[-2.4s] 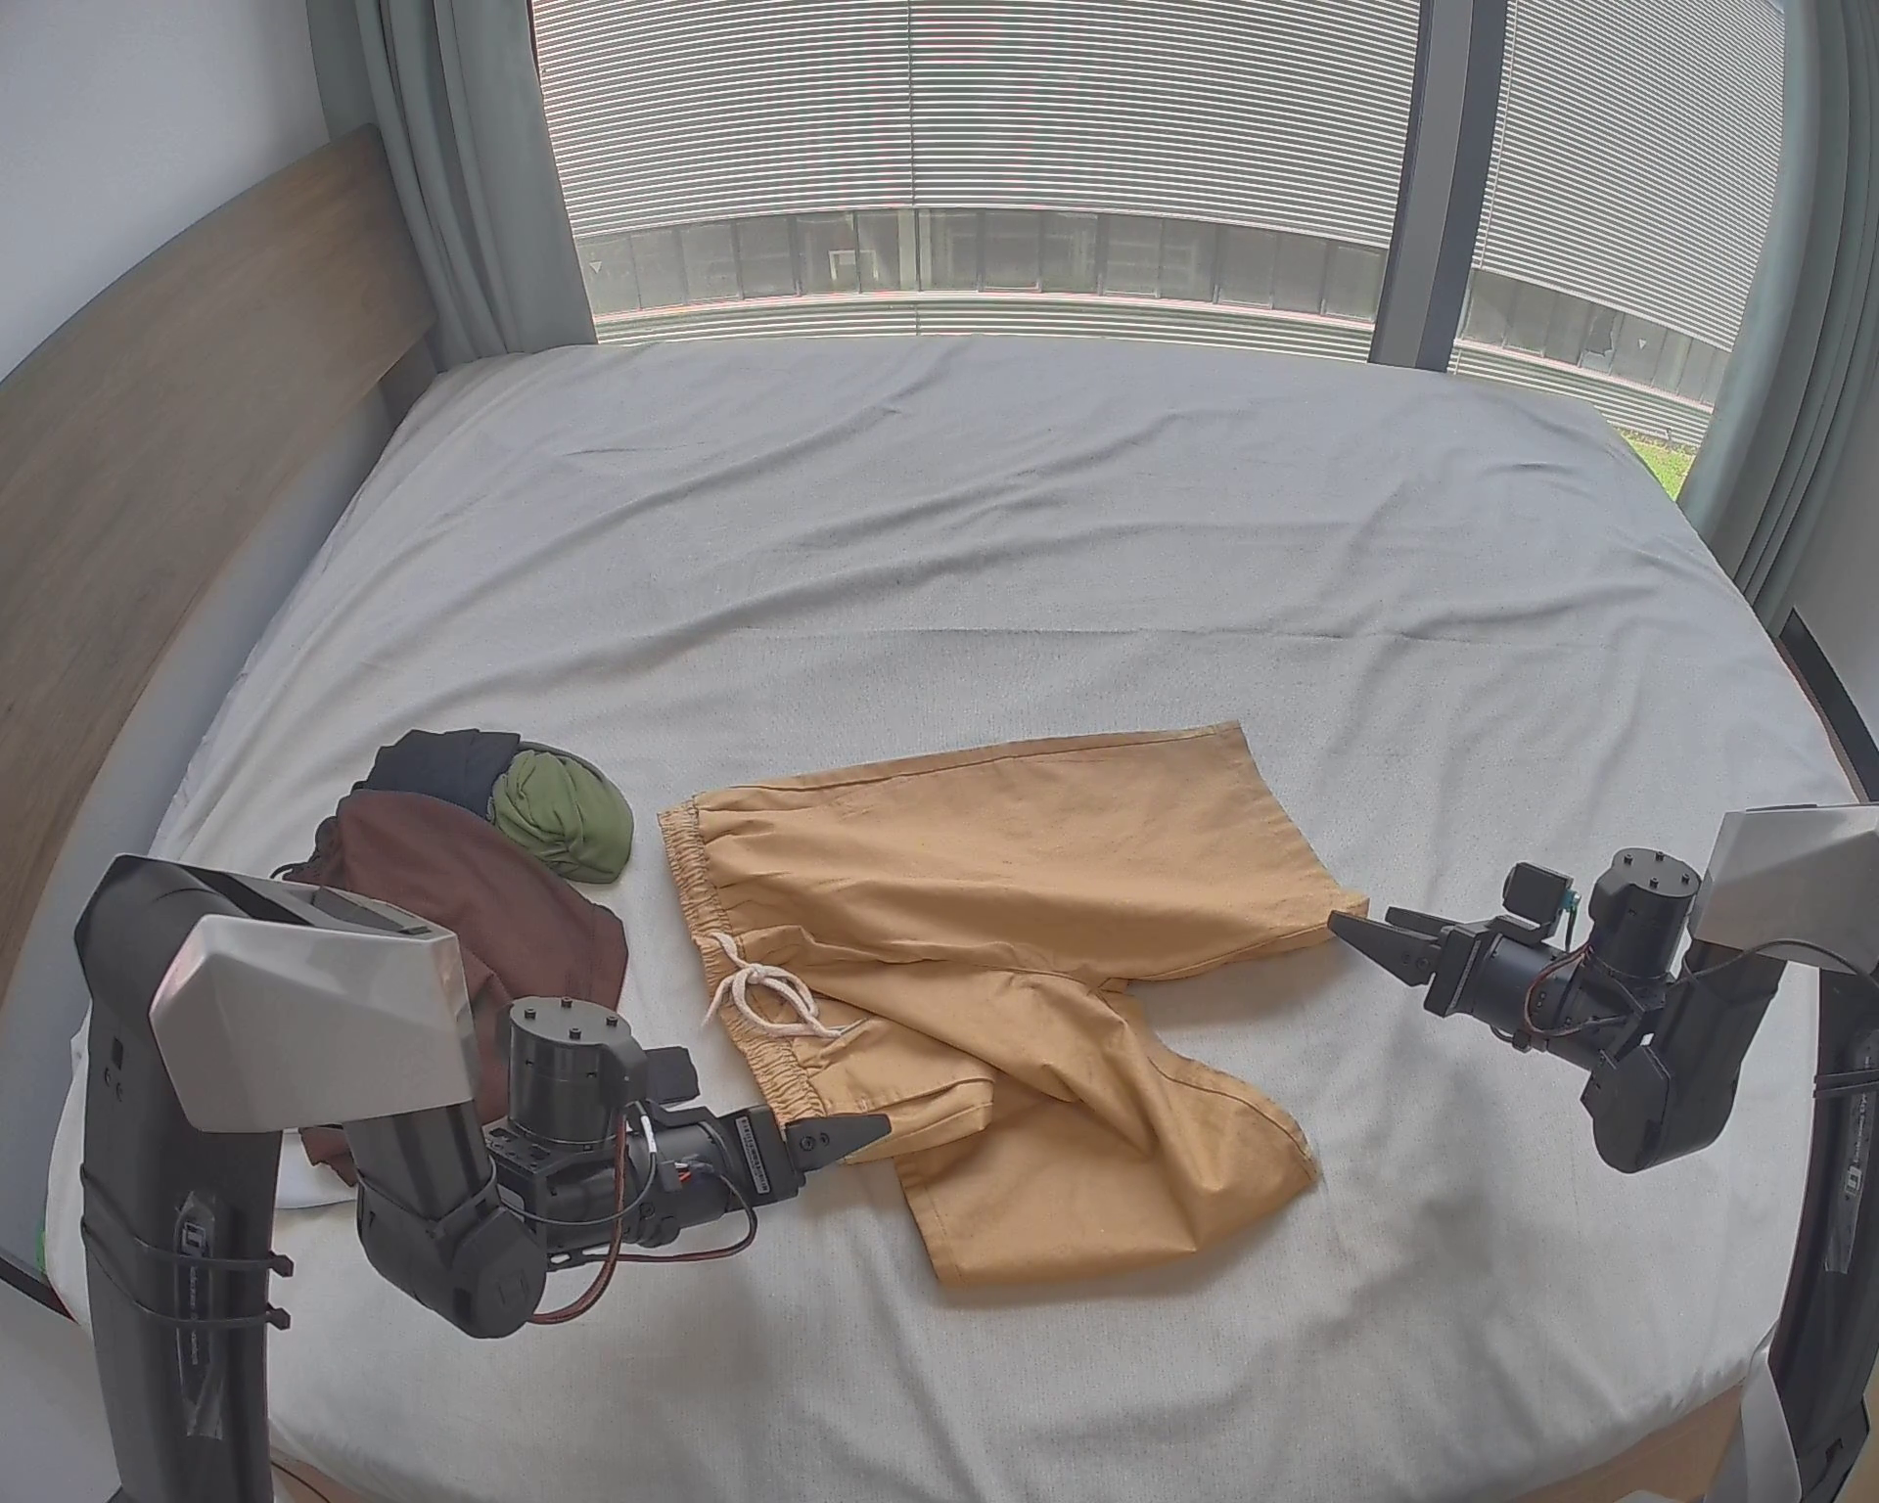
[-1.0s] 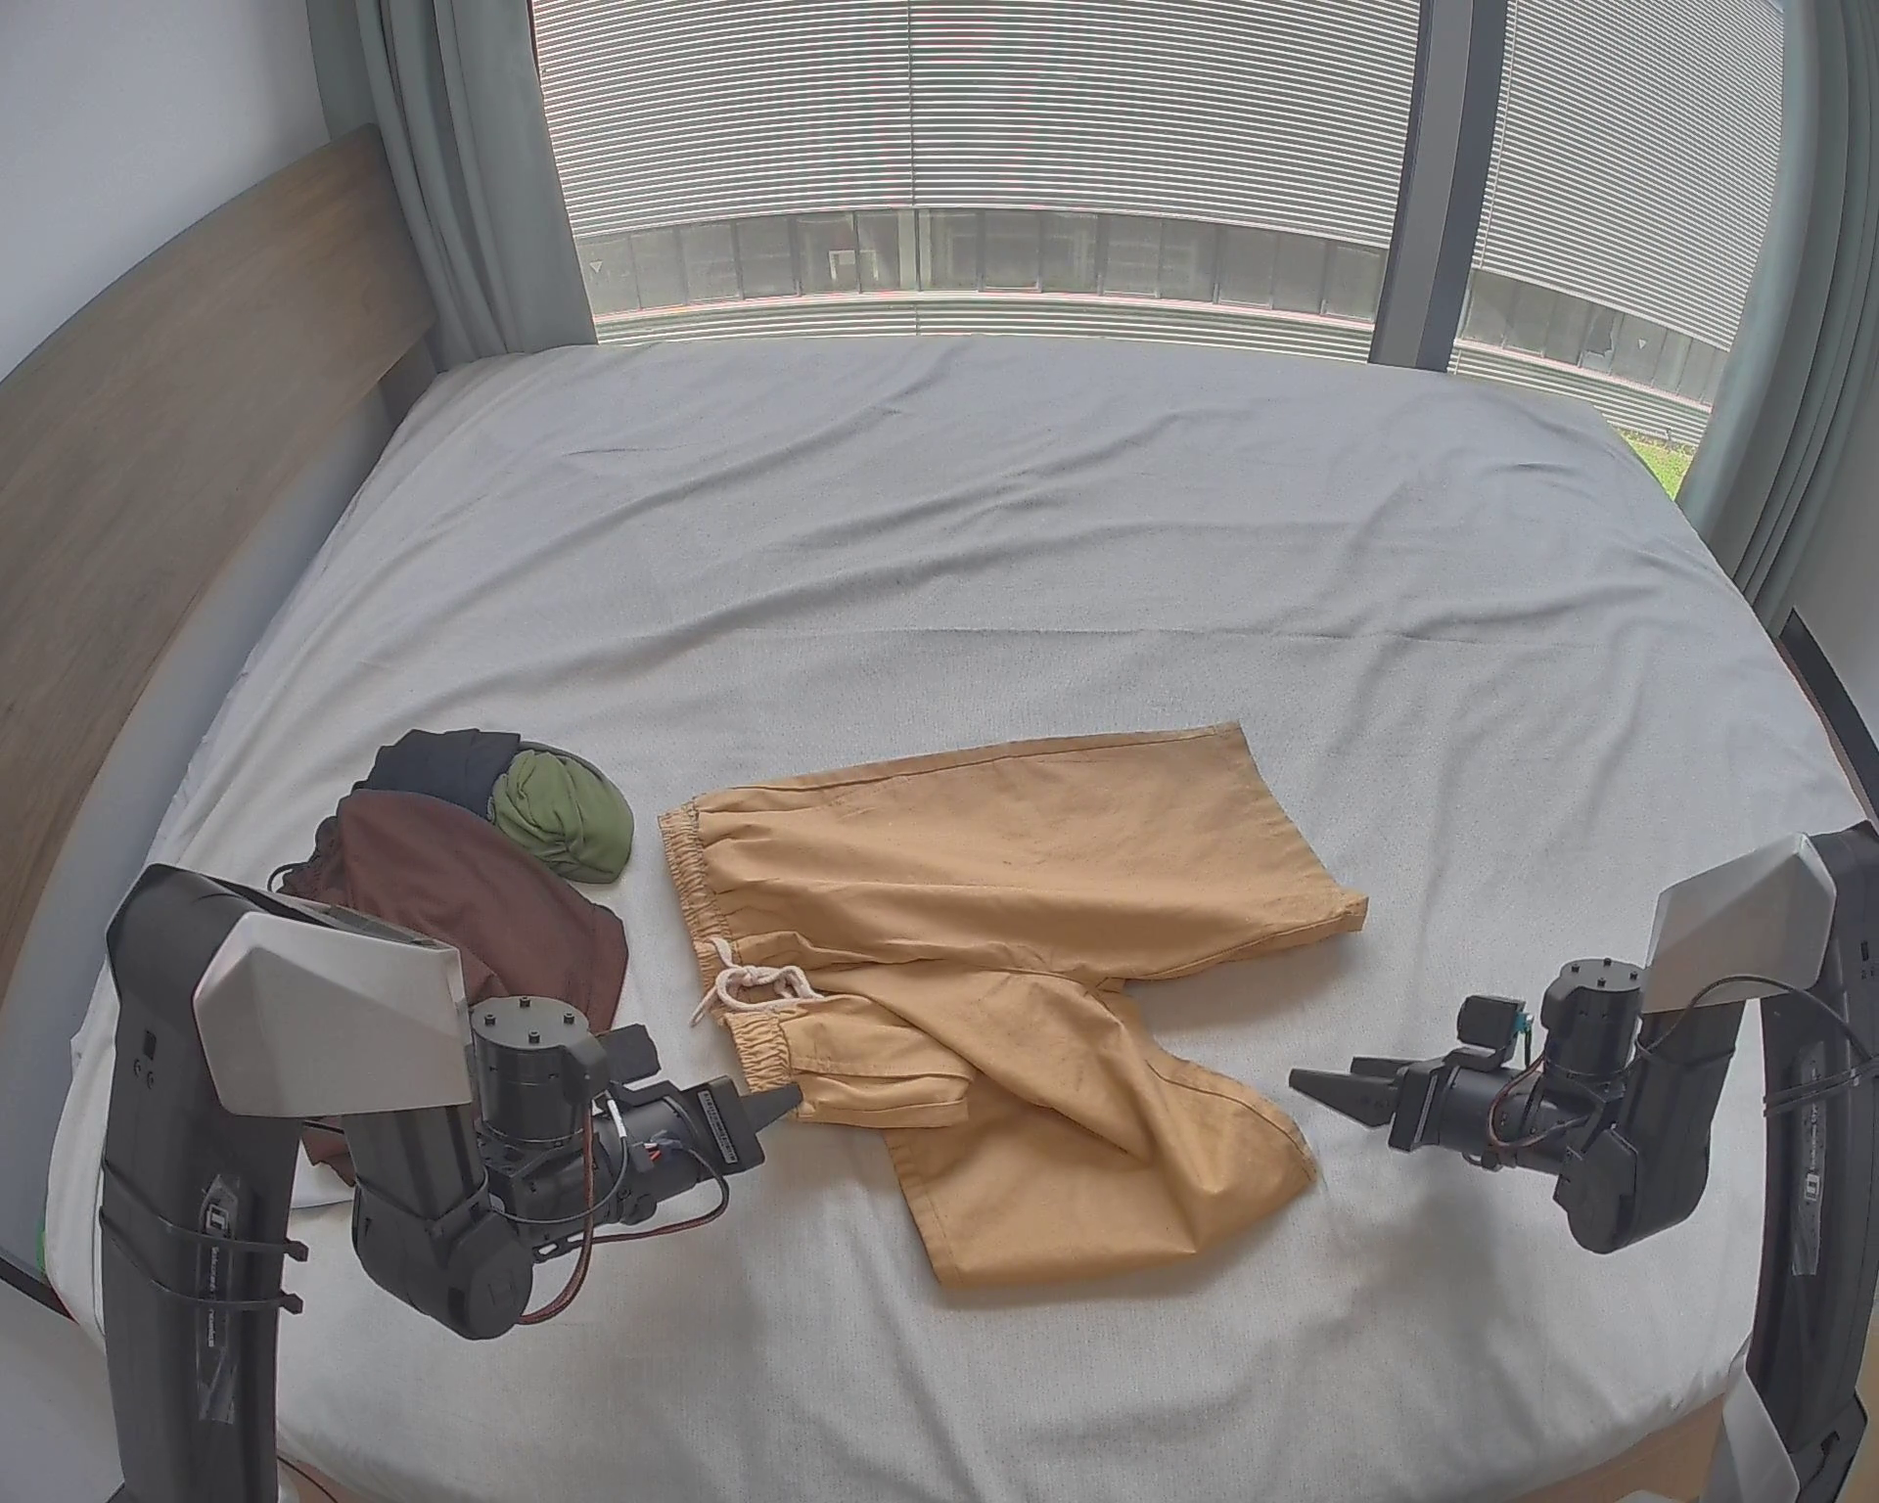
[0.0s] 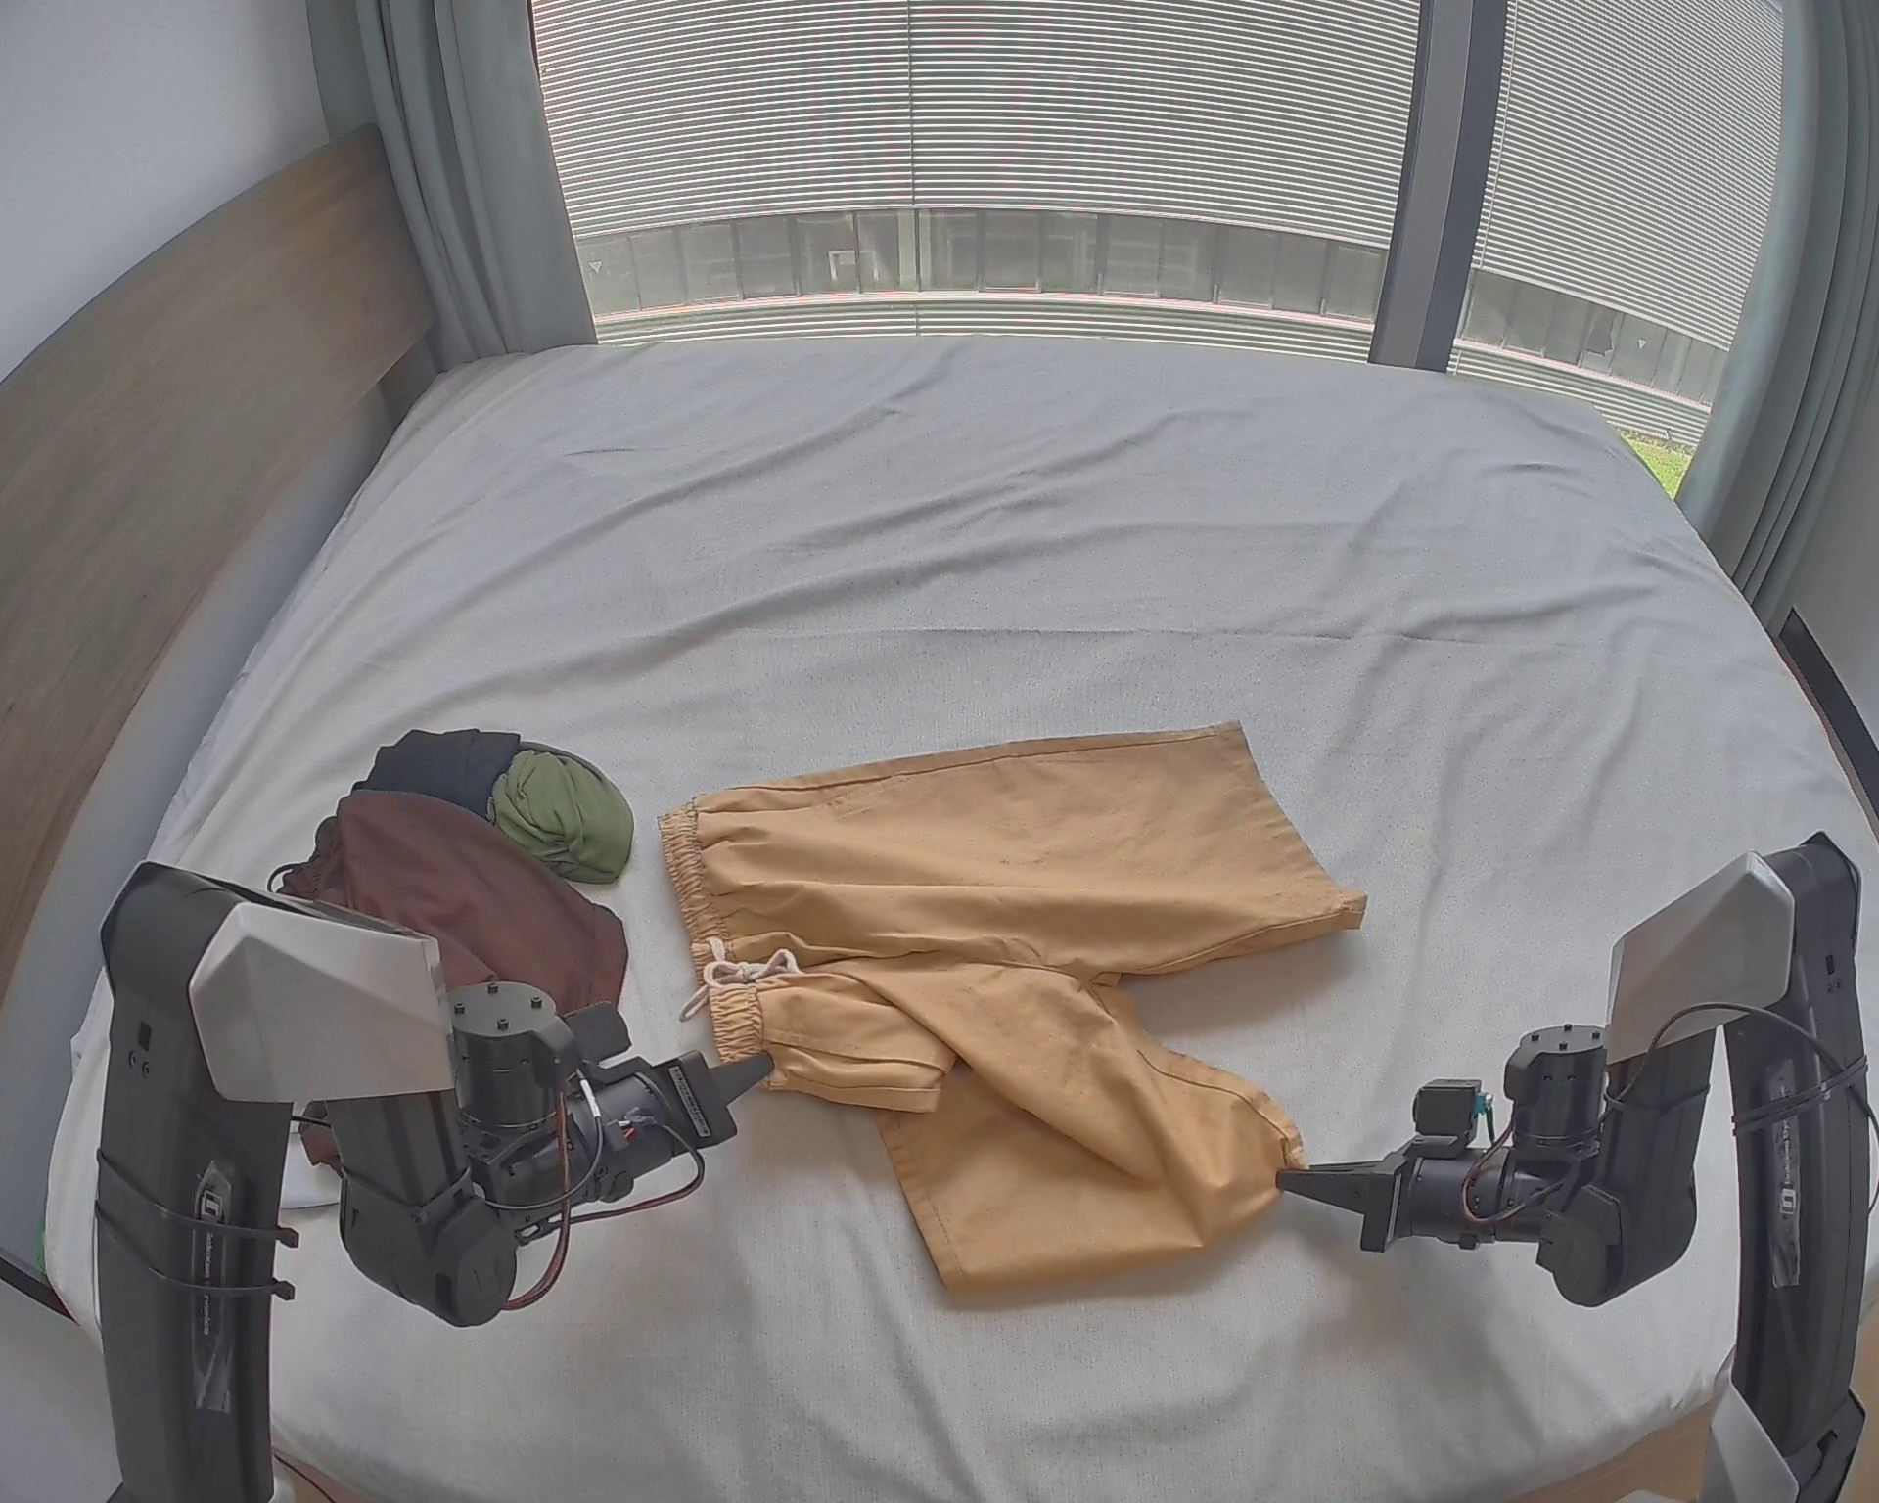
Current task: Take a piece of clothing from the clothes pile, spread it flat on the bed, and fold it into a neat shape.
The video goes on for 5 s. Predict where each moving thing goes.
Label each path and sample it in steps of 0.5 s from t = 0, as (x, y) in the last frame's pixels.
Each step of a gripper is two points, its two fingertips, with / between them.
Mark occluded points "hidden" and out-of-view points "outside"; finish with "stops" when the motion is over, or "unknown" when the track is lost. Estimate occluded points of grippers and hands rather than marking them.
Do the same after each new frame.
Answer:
robot's left gripper: (757, 1059)/(764, 1057) (709, 1051)/(716, 1049) (705, 1054)/(712, 1052) (698, 1063)/(705, 1061) (652, 1066)/(659, 1064) (634, 1067)/(641, 1066) stops
robot's right gripper: (1282, 1174)/(1286, 1171) (1334, 1064)/(1338, 1062) (1378, 986)/(1380, 984) (1402, 953)/(1405, 952) (1391, 907)/(1394, 907) (1336, 847)/(1339, 848) (1279, 828)/(1282, 829) (1257, 853)/(1292, 867) (1290, 911)/(1349, 932) (1226, 991)/(1288, 1005) (1148, 983)/(1205, 989)

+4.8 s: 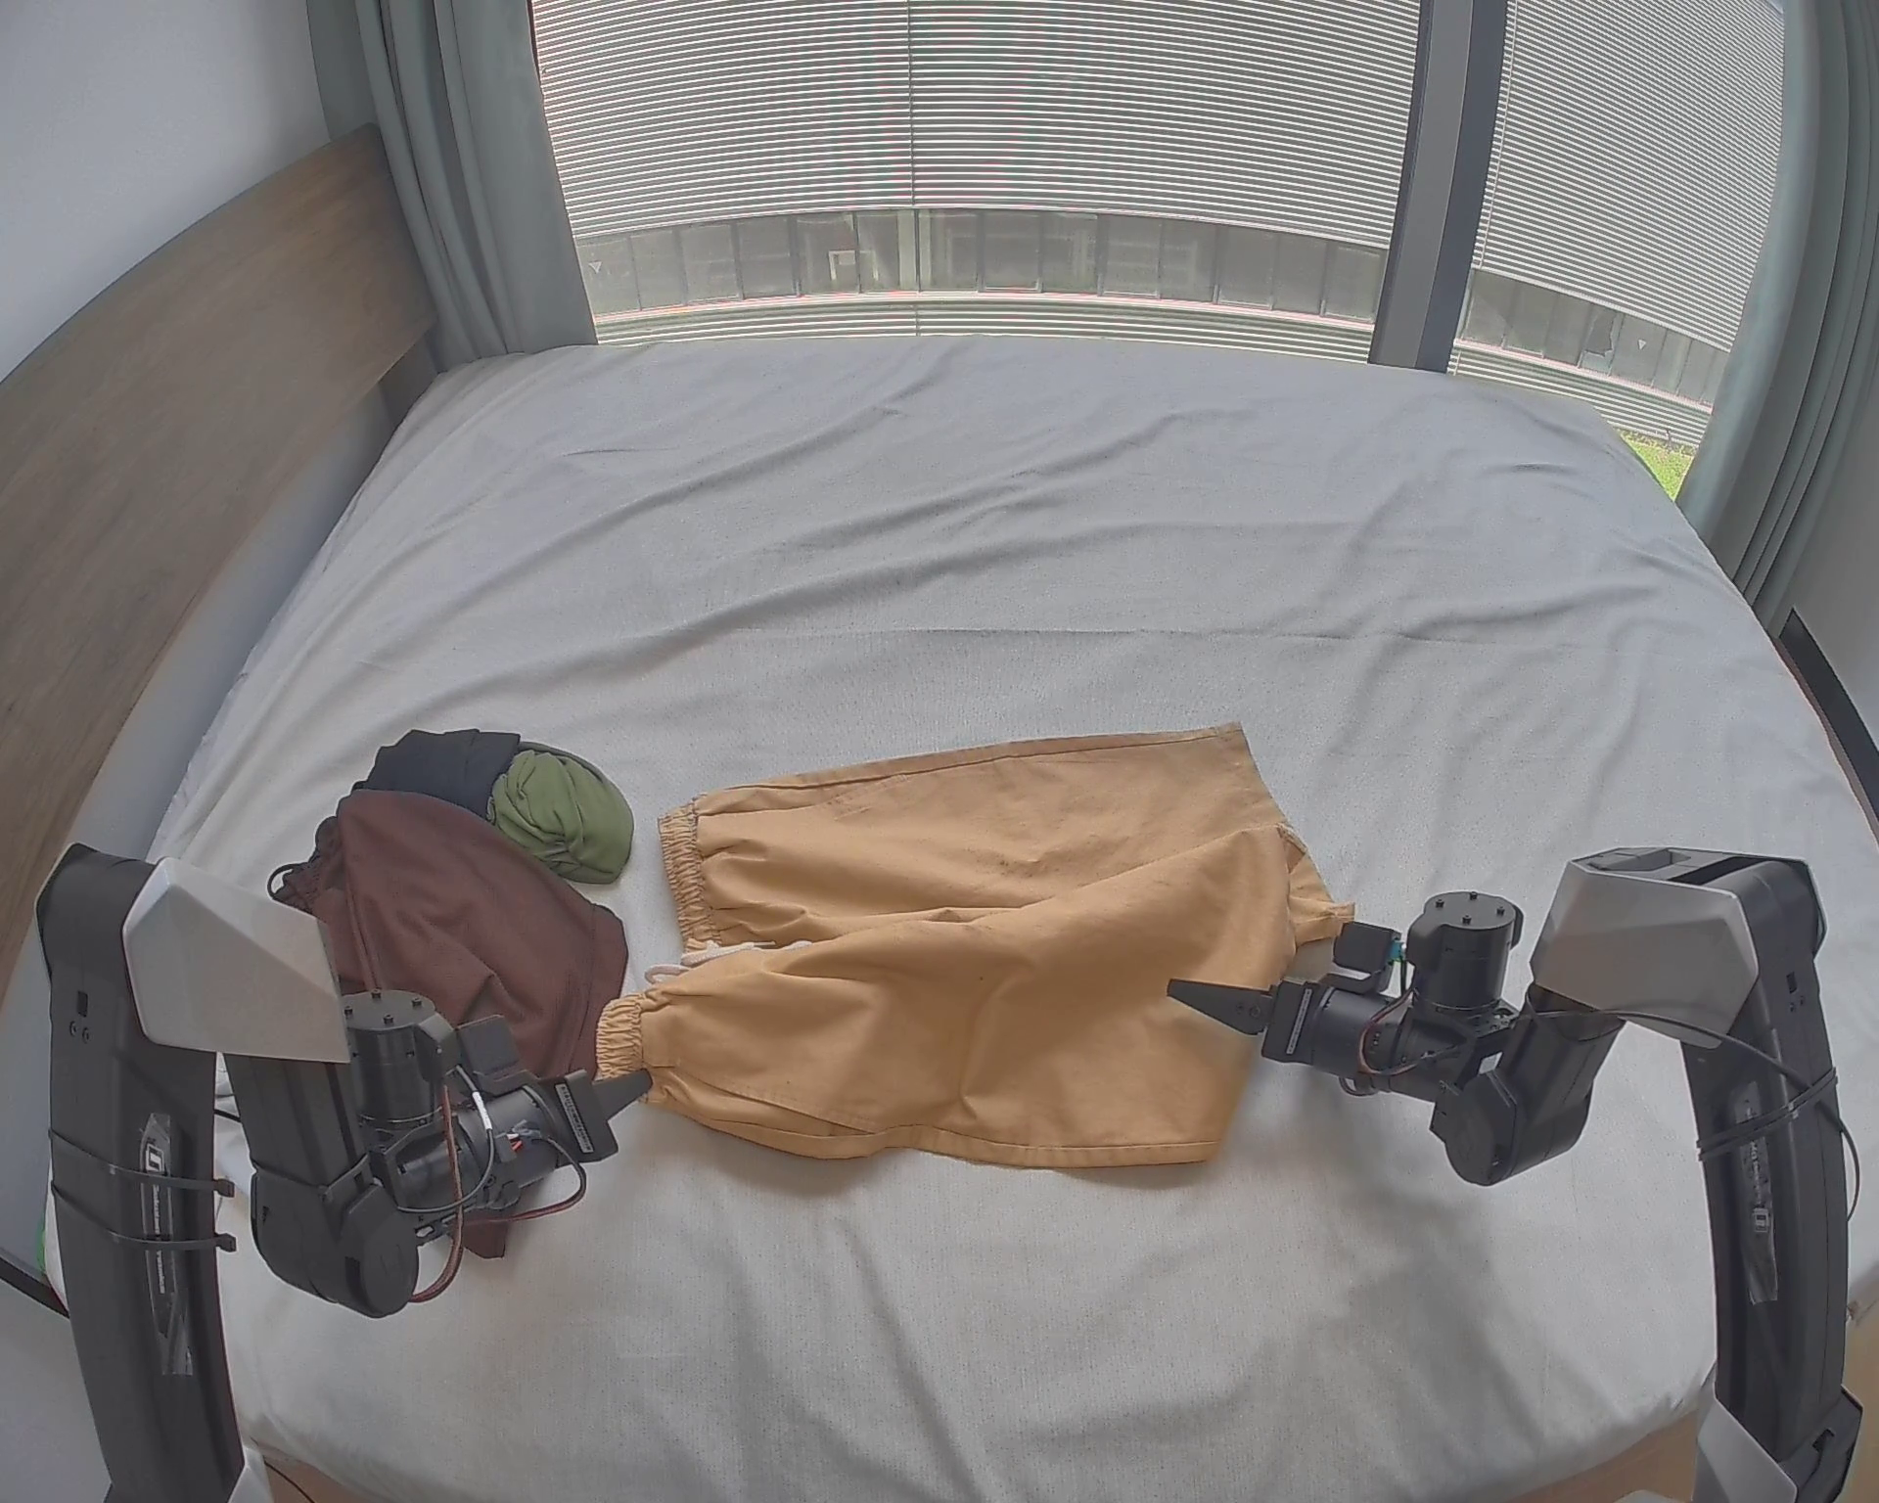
robot's right gripper: (1175, 984)/(1237, 993) (1156, 1013)/(1199, 1025) (1234, 1024)/(1256, 1038) (1259, 1048)/(1293, 1044) (1244, 1110)/(1284, 1109) (1199, 1126)/(1246, 1122) (1184, 1138)/(1237, 1135) (1235, 1115)/(1283, 1115) (1239, 1106)/(1287, 1107) (1277, 1099)/(1279, 1099) (1308, 1110)/(1310, 1110)

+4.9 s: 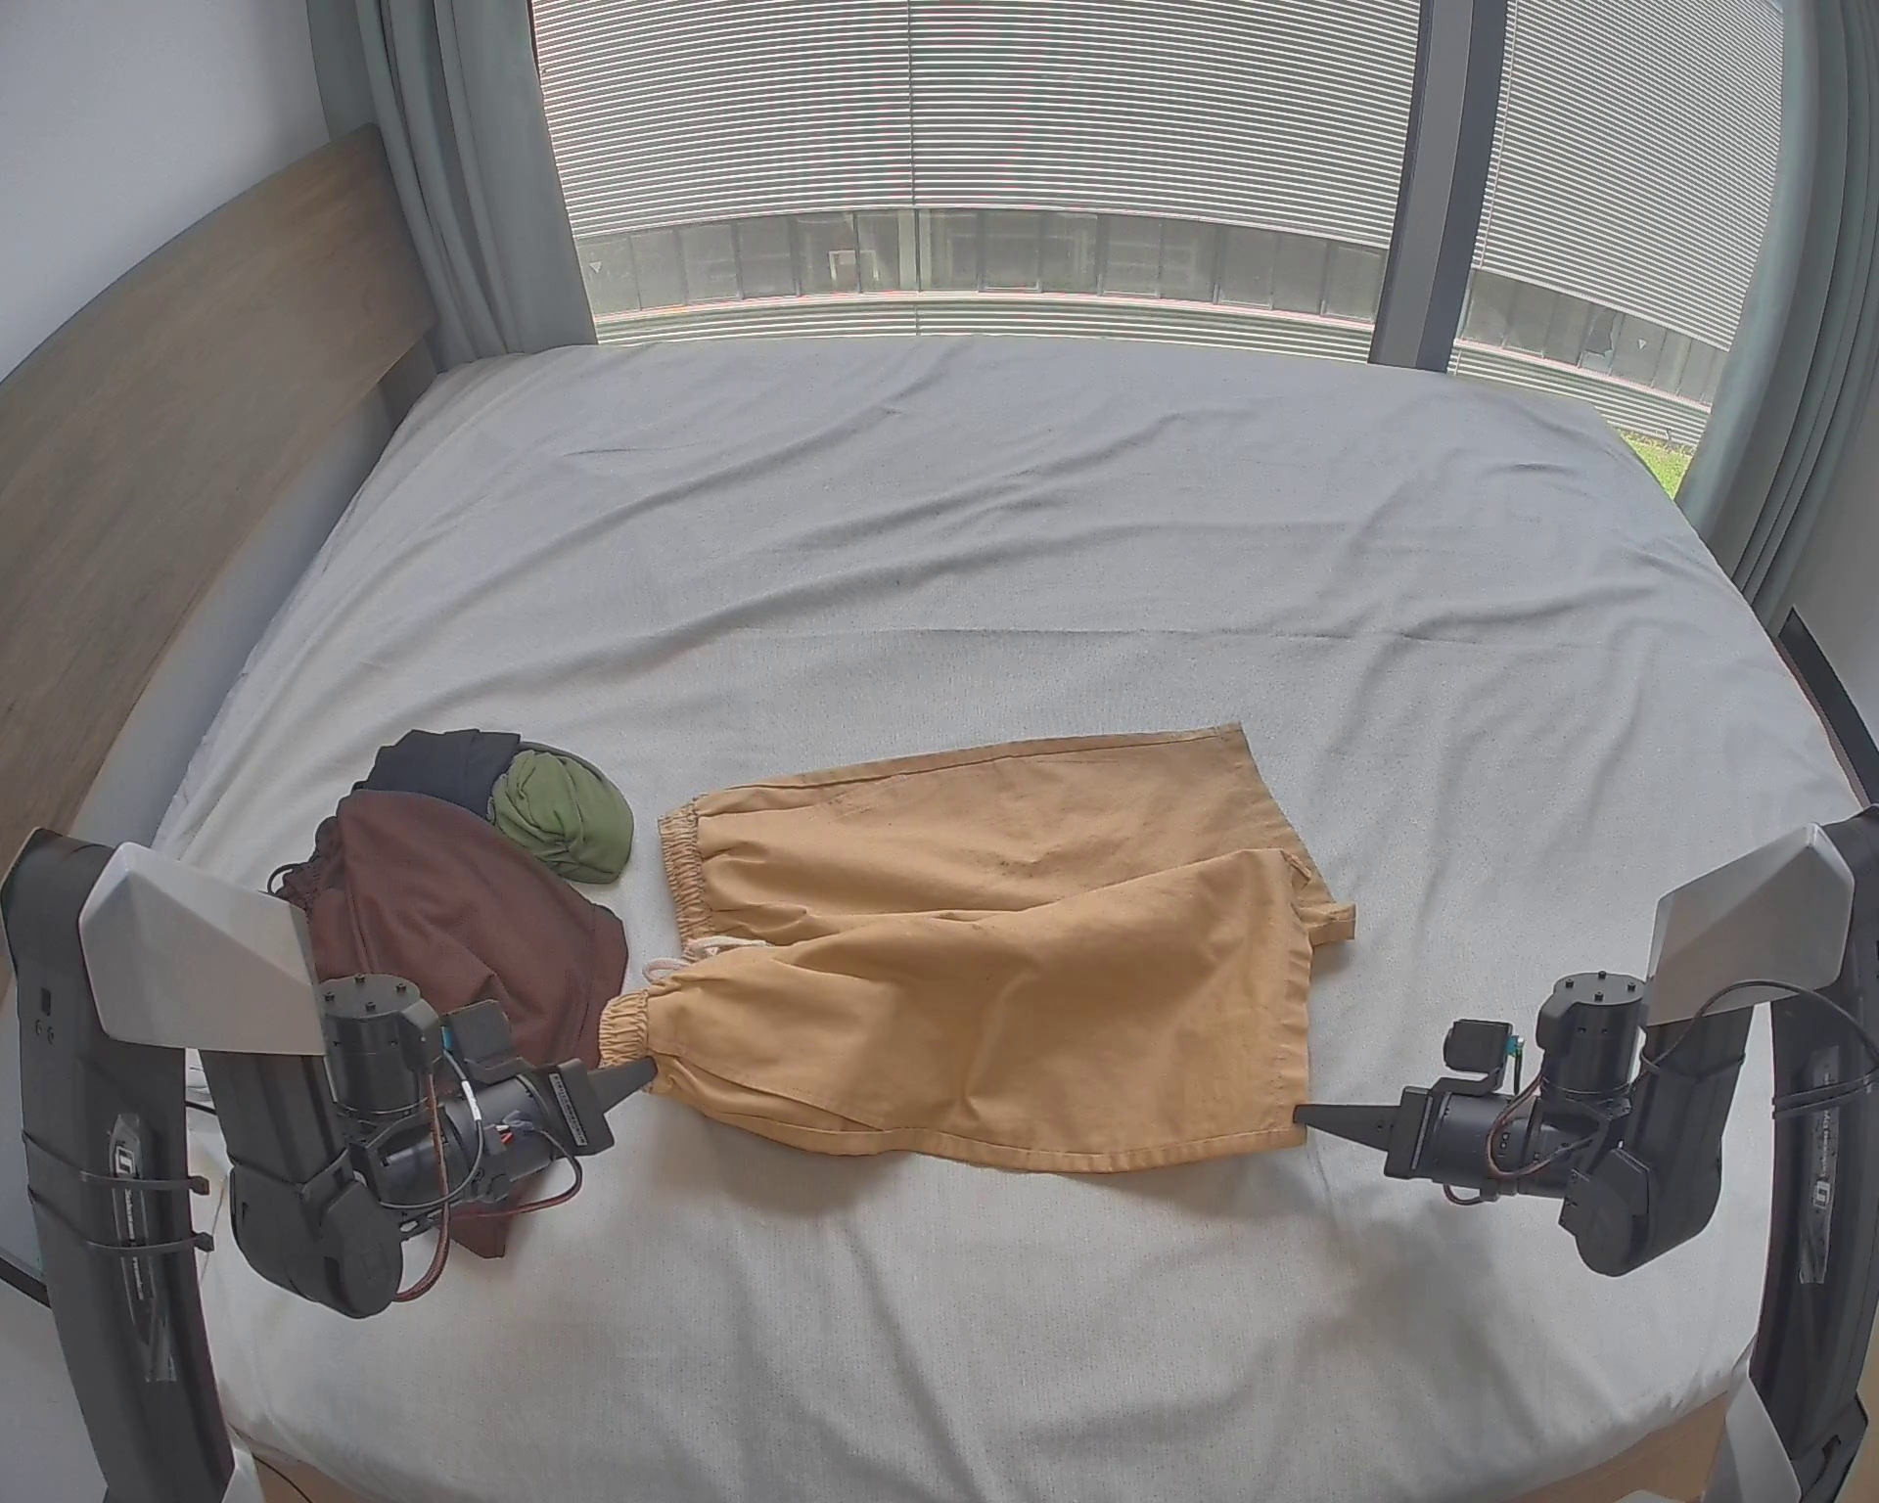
tan drawstring shorts: (1004, 957) (1005, 994) (1010, 1029) (1009, 1046) stops
robot's left gripper: (643, 1064)/(650, 1063) (624, 1103)/(631, 1101) (625, 1185)/(632, 1185) (627, 1213)/(634, 1213) (618, 1236)/(649, 1236) (560, 1172)/(649, 1163) (555, 1120)/(640, 1102) (564, 1173)/(650, 1156) (594, 1229)/(683, 1215) (609, 1232)/(673, 1222) (637, 1228)/(643, 1227)
robot's right gripper: (1298, 1106)/(1300, 1106) (1344, 1153)/(1346, 1153) (1376, 1220)/(1378, 1219) (1384, 1255)/(1387, 1254) (1384, 1260)/(1387, 1260) (1363, 1195)/(1424, 1184) (1368, 1086)/(1431, 1089) (1365, 1153)/(1428, 1154) (1358, 1179)/(1421, 1177) (1359, 1180)/(1422, 1179) (1343, 1246)/(1408, 1234)

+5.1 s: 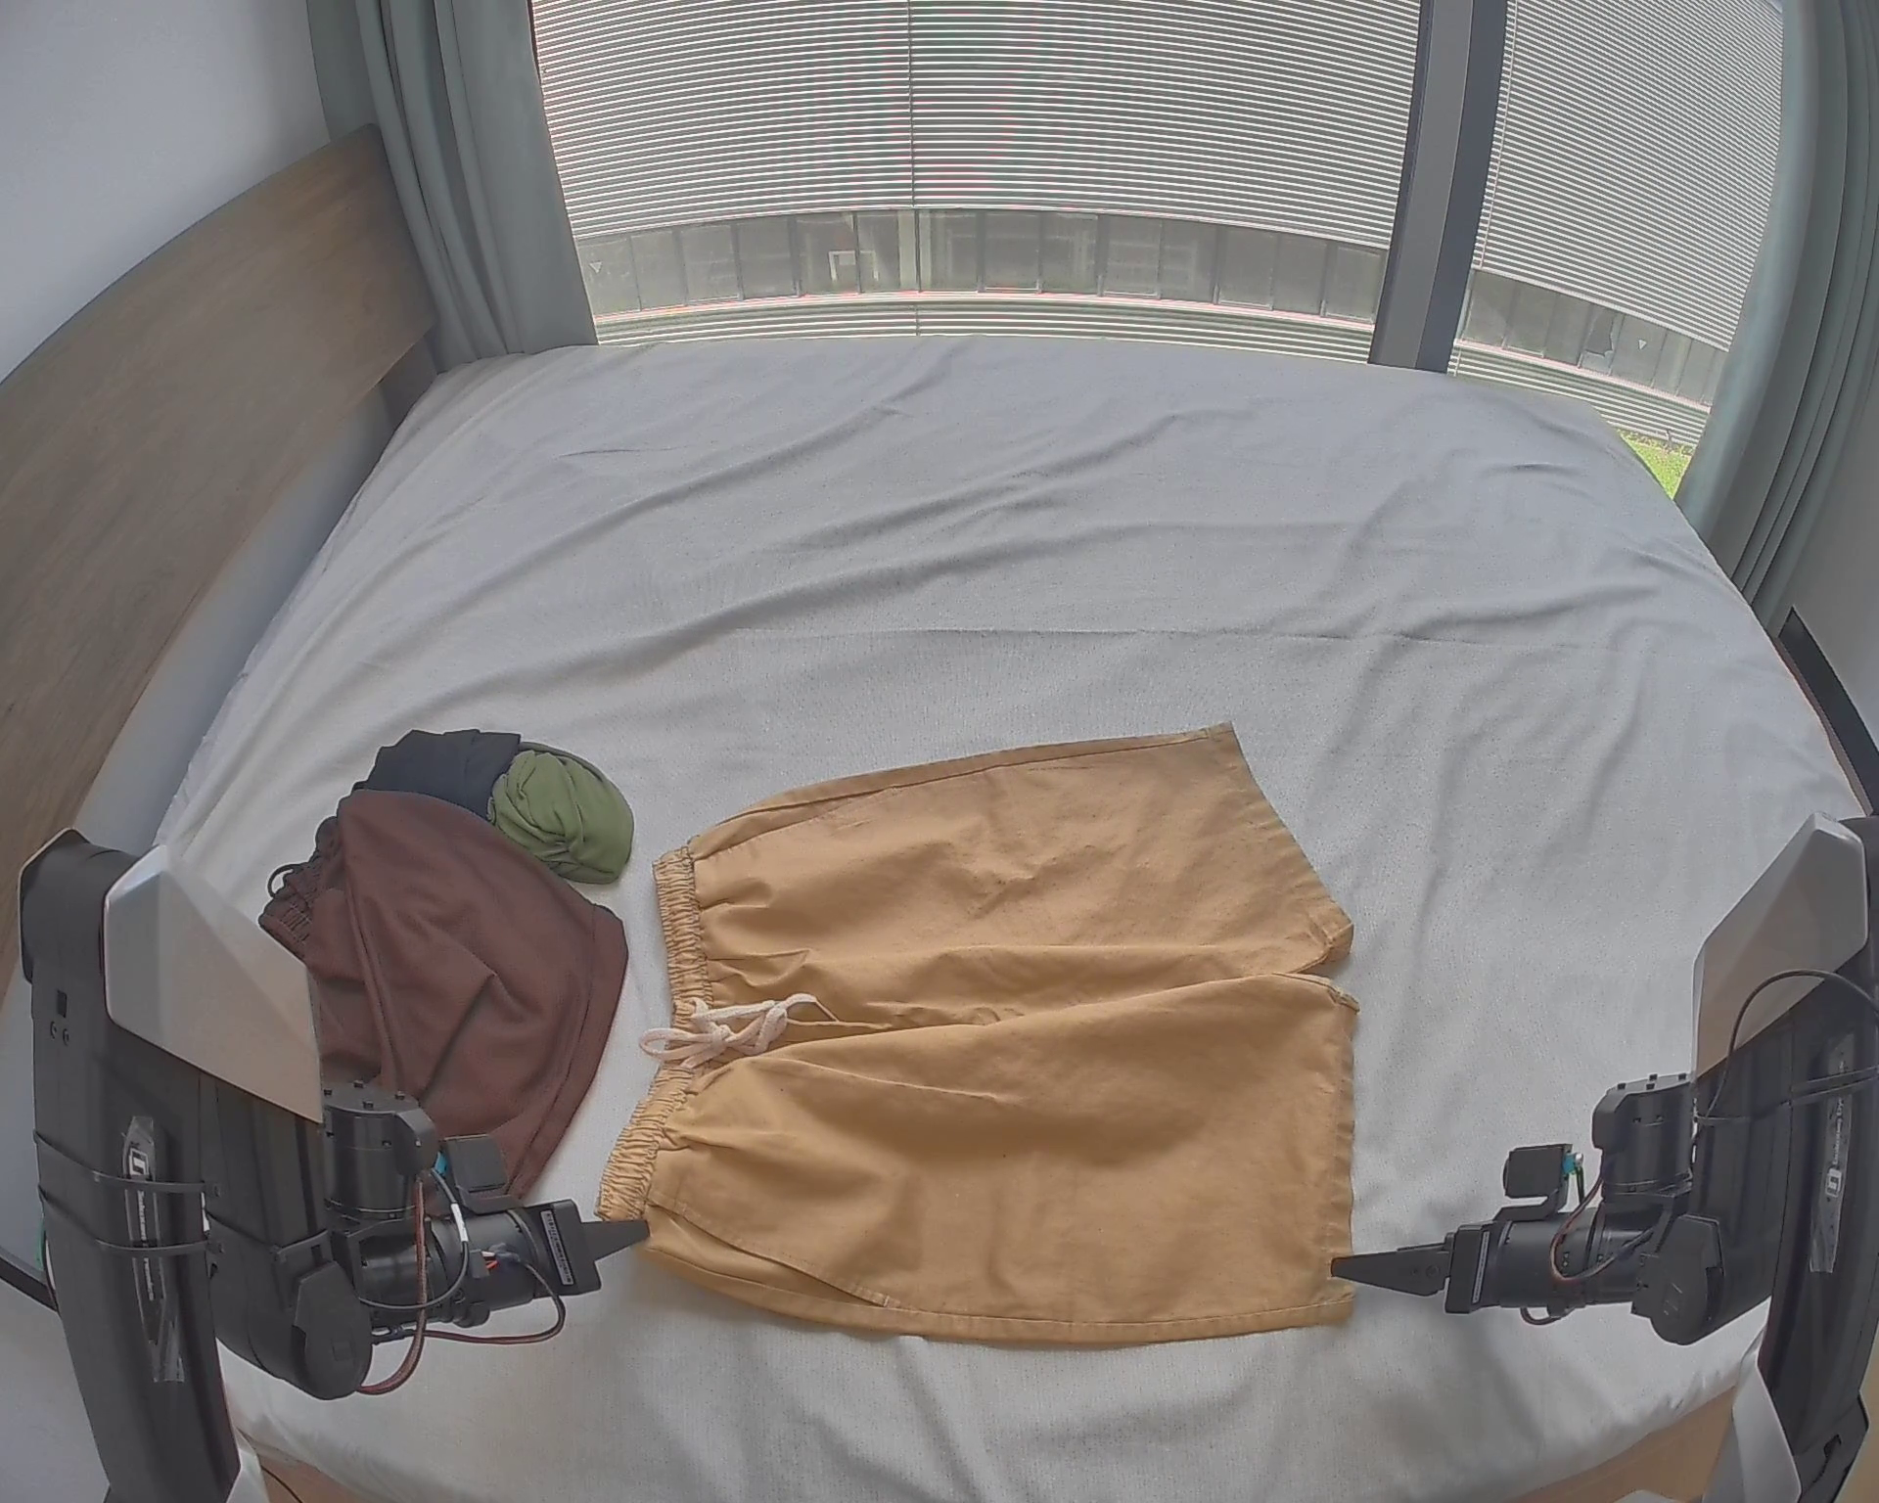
tan drawstring shorts: (1004, 1054) (1004, 1054) (1004, 1054) (1004, 1054) (1010, 1054) (1010, 1056) (1009, 1046) (1006, 1002) (1007, 955) (1014, 923) (1030, 909)
robot's left gripper: (637, 1229)/(643, 1228) (639, 1233)/(645, 1232) (639, 1233)/(644, 1232) (639, 1232)/(645, 1231) (642, 1234)/(648, 1233) (635, 1245)/(640, 1244) (639, 1223)/(644, 1222) (631, 1119)/(635, 1116) (630, 1057)/(634, 1054) (631, 1015)/(636, 1011) (633, 997)/(638, 993)
robot's right gripper: (1338, 1259)/(1403, 1247) (1311, 1287)/(1380, 1271) (1281, 1315)/(1354, 1294) (1312, 1297)/(1320, 1294) (1339, 1296)/(1343, 1295) (1353, 1294)/(1357, 1293) (1368, 1252)/(1372, 1251) (1392, 1084)/(1396, 1083) (1396, 1004)/(1399, 1004) (1393, 928)/(1396, 929) (1398, 816)/(1402, 818)

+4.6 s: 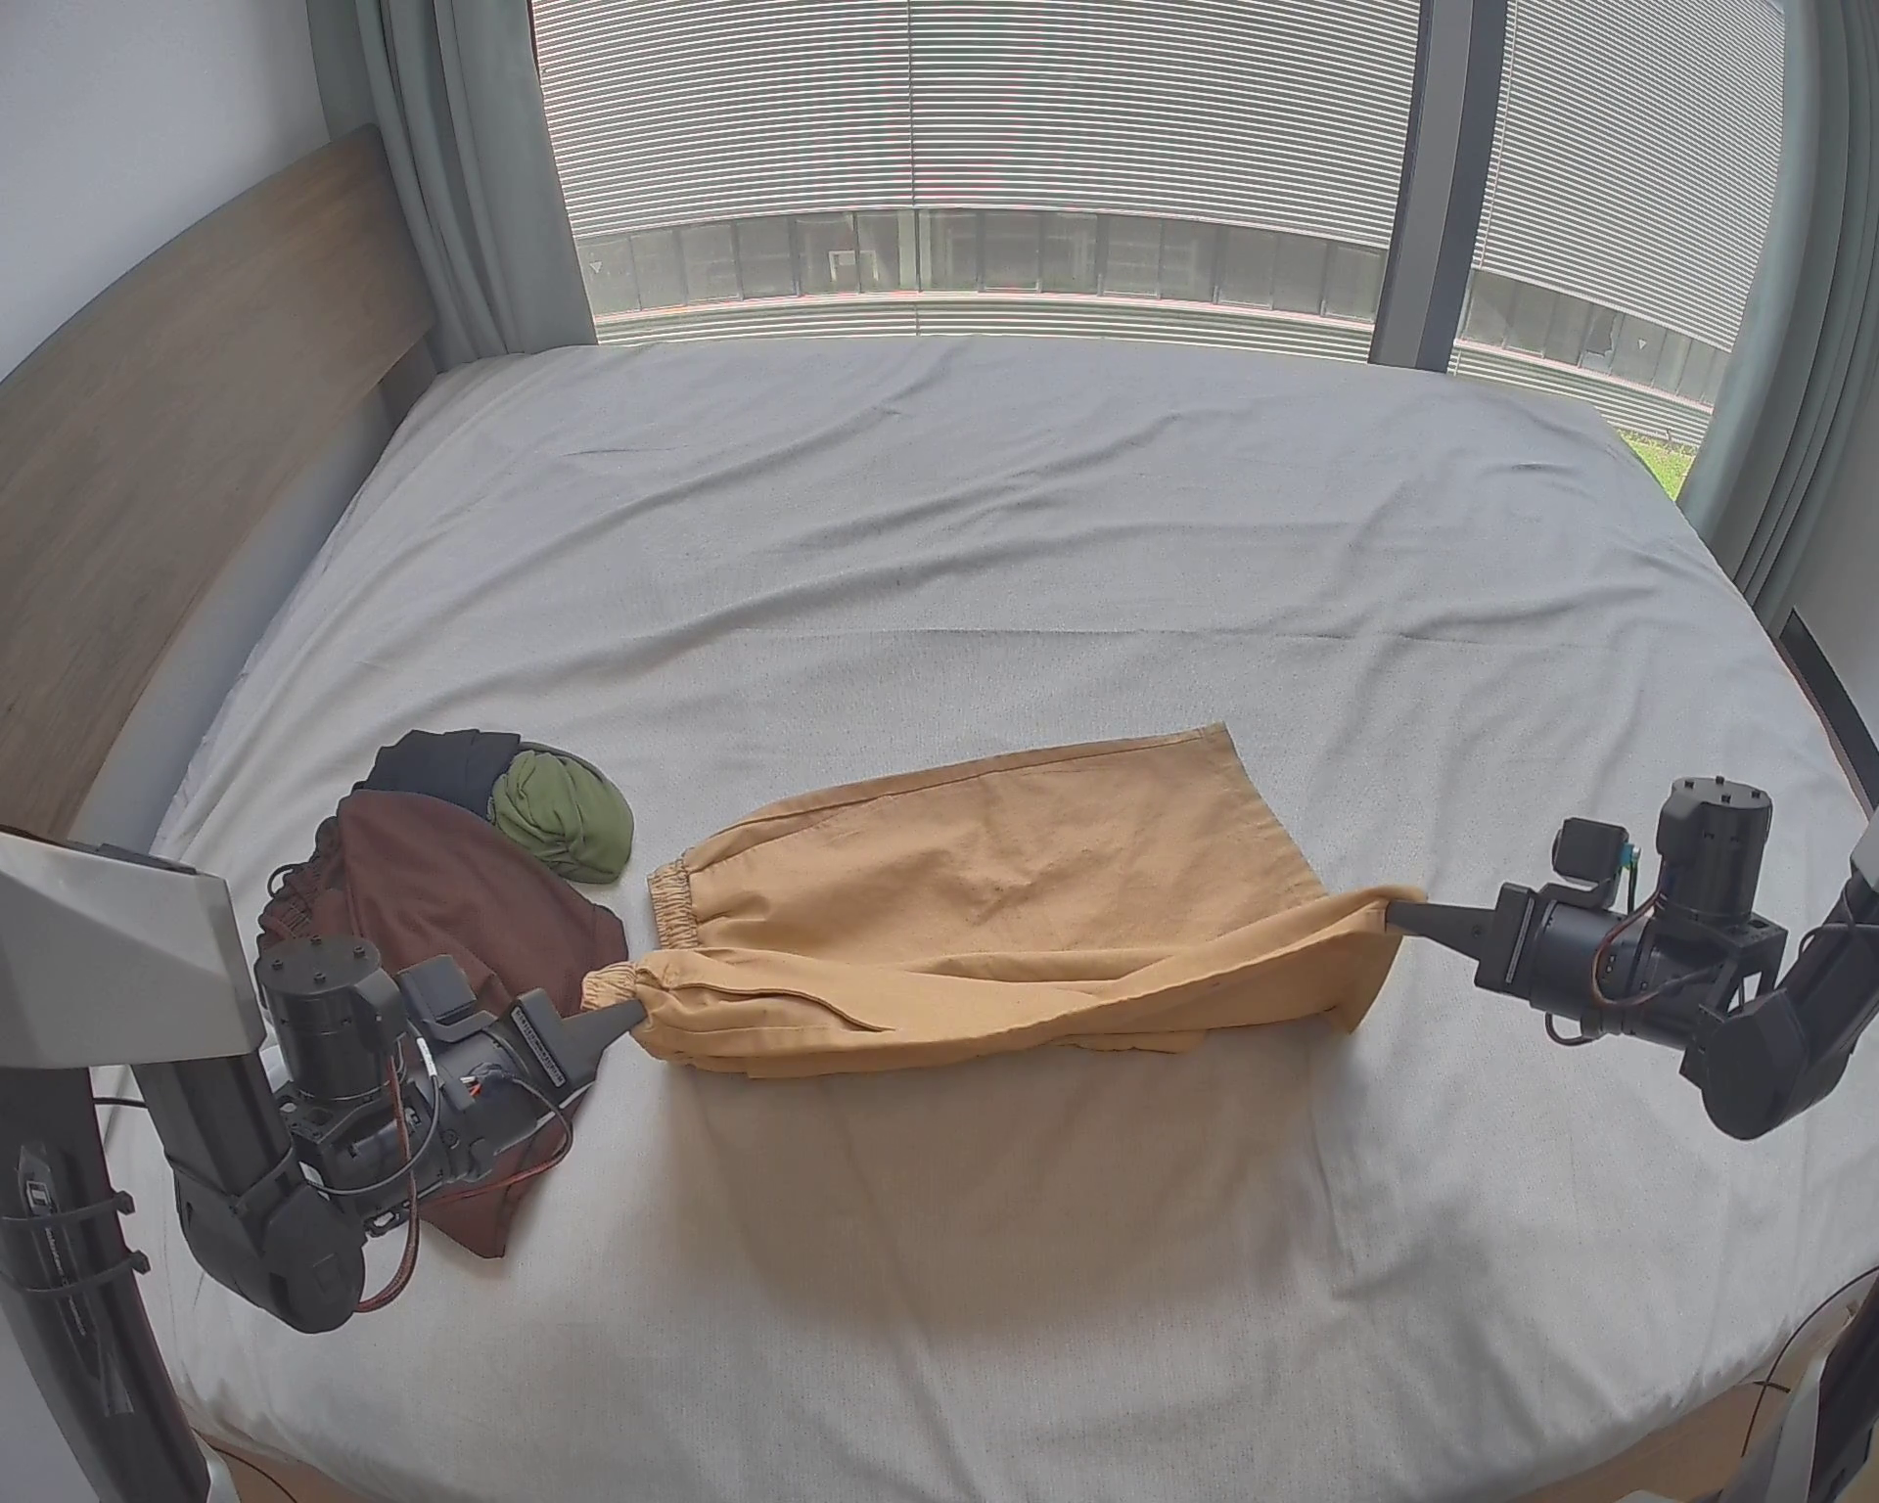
robot's left gripper: (633, 1011)/(638, 1007) (633, 992)/(638, 988) (631, 978)/(636, 973) (640, 950)/(644, 945) (647, 913)/(651, 908) (653, 902)/(657, 897) (660, 896)/(667, 888) (623, 884)/(685, 806) (620, 876)/(686, 802) (613, 897)/(693, 843) (615, 919)/(700, 872)
robot's right gripper: (1395, 906)/(1398, 907) (1399, 800)/(1402, 802) (1392, 750)/(1396, 753) (1366, 704)/(1370, 706) (1320, 724)/(1324, 727) (1282, 718)/(1286, 720) (1276, 700)/(1281, 702) (1245, 695)/(1322, 736) (1275, 796)/(1352, 840) (1288, 909)/(1352, 944) (1265, 958)/(1333, 992)

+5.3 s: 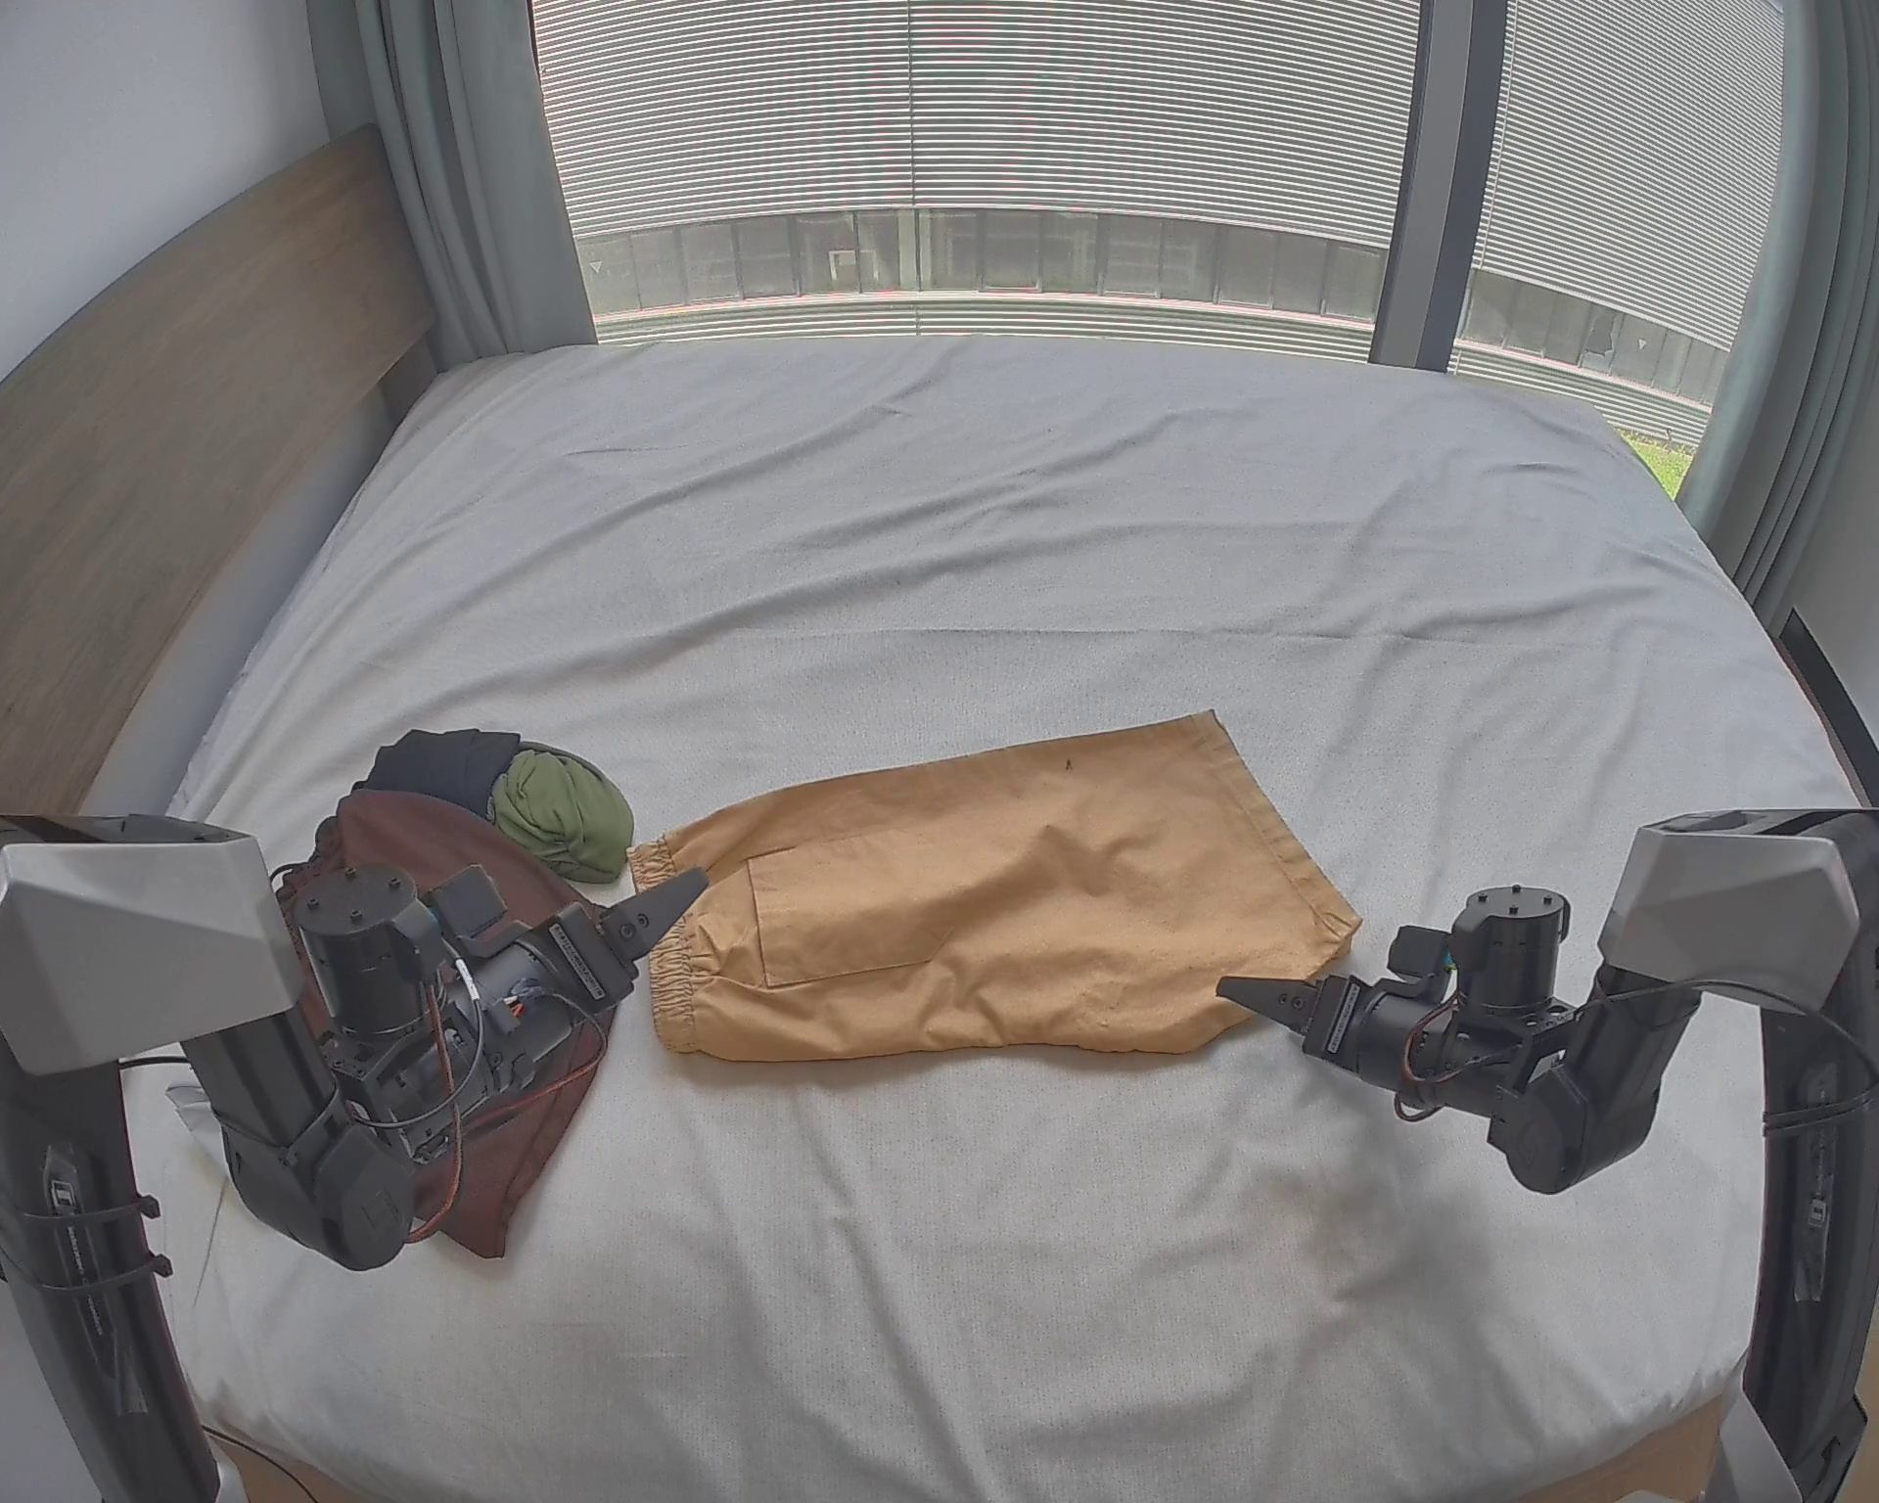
tan drawstring shorts: (1007, 904) (1007, 904) (1007, 904) (1008, 906) (1016, 920) (1045, 972) (1098, 1060) (1122, 1092) stops
robot's left gripper: (615, 924)/(699, 876) (614, 923)/(698, 875) (614, 924)/(698, 877) (616, 928)/(699, 881) (617, 931)/(700, 884) (617, 935)/(700, 887) (621, 945)/(705, 898) (631, 974)/(716, 929) (652, 1003)/(737, 960) (682, 1052)/(771, 1011) (716, 1095)/(802, 1049)
robot's right gripper: (1225, 980)/(1297, 1014) (1180, 955)/(1249, 996) (1150, 924)/(1207, 973) (1163, 956)/(1190, 979) (1164, 988)/(1167, 990) (1212, 1072)/(1216, 1074) (1274, 1180)/(1278, 1181) (1300, 1223)/(1305, 1224) (1260, 1243)/(1356, 1256) (1238, 1238)/(1336, 1239) (1208, 1134)/(1302, 1138)

